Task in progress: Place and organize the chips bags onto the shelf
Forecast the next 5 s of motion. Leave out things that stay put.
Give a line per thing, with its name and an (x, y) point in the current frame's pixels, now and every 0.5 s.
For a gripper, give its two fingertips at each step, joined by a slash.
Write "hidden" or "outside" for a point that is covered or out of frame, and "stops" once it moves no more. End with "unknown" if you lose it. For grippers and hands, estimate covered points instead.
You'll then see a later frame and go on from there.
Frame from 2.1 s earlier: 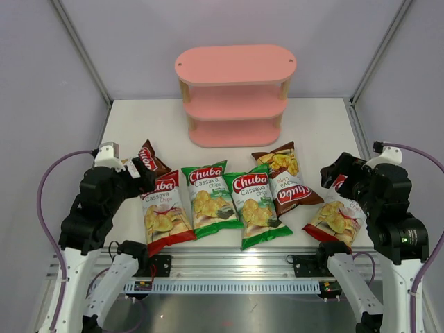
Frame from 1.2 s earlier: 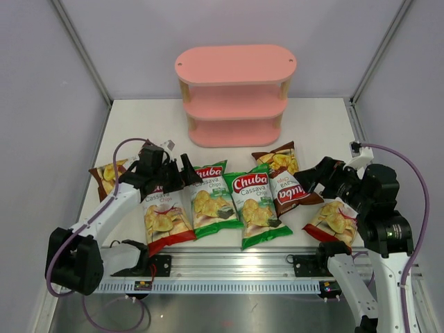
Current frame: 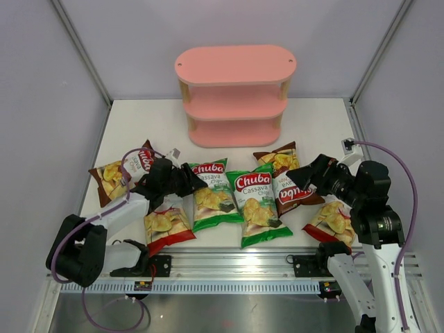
green chips bag: (213, 194) (207, 189) (206, 183) (206, 174) (208, 162) (210, 158) (214, 151) (219, 141) (218, 92) (214, 59) (208, 51)
robot's left gripper: (200, 187)/(206, 184) (196, 184)/(201, 181) (196, 181)/(200, 178) (197, 171)/(199, 168) (197, 159)/(198, 156) (201, 159)/(202, 157) (194, 155)/(200, 149) (152, 162)/(171, 151) (137, 173)/(162, 168) stops
robot's right gripper: (288, 172)/(305, 175) (277, 175)/(290, 180) (272, 176)/(282, 182) (247, 186)/(256, 189) (235, 185)/(242, 184) (228, 180)/(234, 178) (230, 176)/(232, 175) (231, 162)/(233, 161) (228, 106)/(231, 108) (220, 71)/(223, 76) (213, 64)/(217, 69)

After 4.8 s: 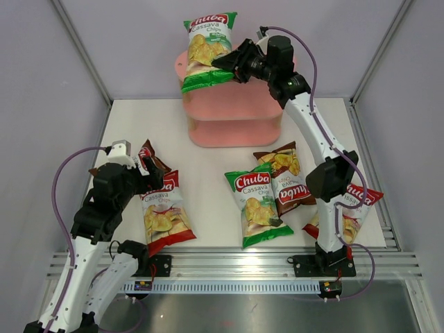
robot's left gripper: (137, 175)/(162, 171) (138, 175)/(163, 171) (138, 175)/(163, 171) (138, 175)/(163, 171) (139, 176)/(164, 172) (139, 176)/(164, 172) (139, 176)/(164, 172) (150, 177)/(172, 173) (201, 185)/(217, 181) (229, 194)/(242, 190) (240, 197)/(252, 194)
robot's right gripper: (213, 64)/(217, 69) (212, 62)/(217, 71) (220, 59)/(230, 70) (225, 64)/(231, 70) (224, 64)/(230, 69) (220, 64)/(226, 70) (231, 56)/(241, 66) (271, 64)/(285, 76) (288, 126)/(304, 132) (282, 151)/(294, 151) (278, 157)/(289, 155)

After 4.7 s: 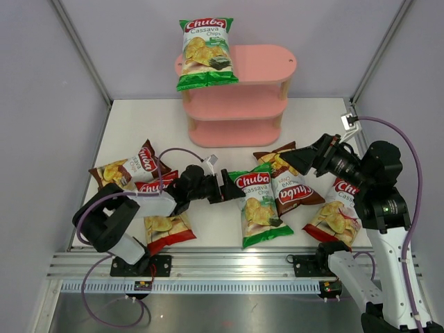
green chips bag: (257, 205) (260, 206) (261, 206) (252, 202) (229, 198) (215, 190) (207, 182) (212, 177) (219, 174) (226, 166) (236, 131)
robot's left gripper: (231, 197)/(245, 193) (240, 199)/(253, 196) (240, 198)/(256, 196) (238, 192)/(239, 192) (214, 190)/(216, 189) (200, 183)/(201, 182) (192, 177)/(193, 176) (201, 173)/(202, 172) (205, 170)/(205, 169) (192, 178)/(202, 168) (167, 175)/(188, 168)
robot's right gripper: (281, 154)/(294, 152) (278, 156)/(288, 155) (277, 156)/(287, 154) (274, 160)/(285, 160) (267, 173)/(275, 179) (250, 191)/(255, 201) (240, 192)/(246, 202) (234, 188)/(237, 195) (235, 187)/(237, 189) (242, 184)/(243, 185) (255, 164)/(257, 163)

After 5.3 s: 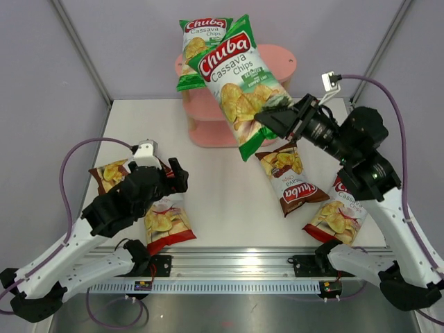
green chips bag: (241, 87) (272, 56) (275, 49) (263, 47) stops
red chips bag: (164, 212) (164, 212) (164, 212) (164, 212) (164, 212) (164, 212) (164, 212) (164, 212) (164, 212) (167, 212) (189, 208)
robot's left gripper: (160, 175)/(186, 173) (148, 182)/(175, 185) (147, 182)/(175, 185) (147, 181)/(175, 185) (147, 181)/(174, 184) (146, 181)/(174, 184) (143, 180)/(171, 182) (120, 182)/(148, 173) (133, 208)/(153, 192) (147, 216)/(163, 198) (170, 212)/(182, 195)
robot's right gripper: (257, 114)/(261, 115) (279, 67)/(281, 72) (277, 59)/(278, 66) (262, 58)/(264, 65) (262, 54)/(265, 68) (264, 50)/(270, 73) (277, 54)/(282, 77) (296, 75)/(306, 92) (281, 140)/(295, 144) (280, 148)/(293, 148) (277, 146)/(290, 148)

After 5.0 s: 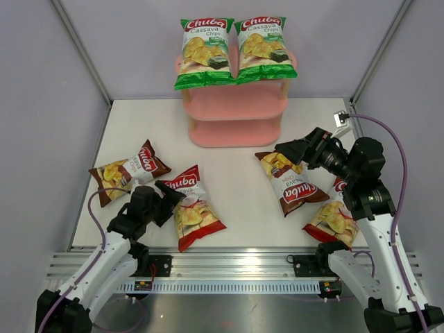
red chips bag: (191, 207) (194, 205) (191, 203) (193, 201) (192, 199) (193, 189) (197, 184) (199, 181) (198, 177) (201, 175) (215, 161)
robot's left gripper: (171, 212)/(183, 195) (169, 202)/(184, 189) (165, 203)/(181, 191) (176, 195)/(184, 189) (179, 190)/(182, 186) (179, 179)/(181, 176) (187, 174)/(188, 171) (189, 173)/(190, 169) (187, 169)/(188, 165) (186, 171)/(187, 163) (177, 179)/(181, 166)
robot's right gripper: (277, 146)/(290, 148) (276, 146)/(289, 148) (275, 148)/(287, 150) (272, 149)/(284, 152) (257, 172)/(266, 178) (230, 196)/(239, 201) (218, 195)/(227, 198) (211, 199)/(221, 201) (210, 197)/(218, 198) (212, 196)/(214, 195) (228, 177)/(229, 177)

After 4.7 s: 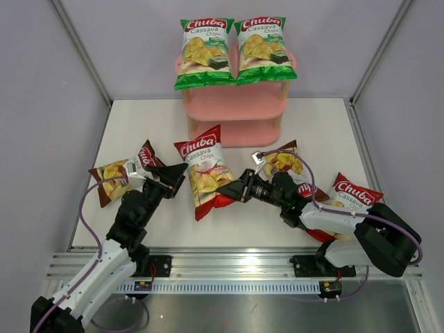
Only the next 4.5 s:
red chips bag: (207, 171) (221, 151) (231, 126) (228, 105) (216, 96) (207, 91) stops
robot's left gripper: (183, 175)/(186, 163) (171, 183)/(178, 171) (165, 185)/(179, 173) (153, 175)/(172, 168) (146, 180)/(168, 175) (143, 183)/(165, 179) (142, 183)/(164, 179) (142, 183)/(165, 179) (156, 185)/(176, 182) (209, 196)/(225, 198)
robot's right gripper: (218, 188)/(220, 188) (230, 171)/(231, 171) (235, 139)/(236, 139) (233, 115)/(233, 116) (221, 110)/(222, 112) (212, 105)/(214, 108) (210, 101)/(214, 108) (215, 107)/(220, 117) (236, 116)/(245, 127) (280, 136)/(300, 146)

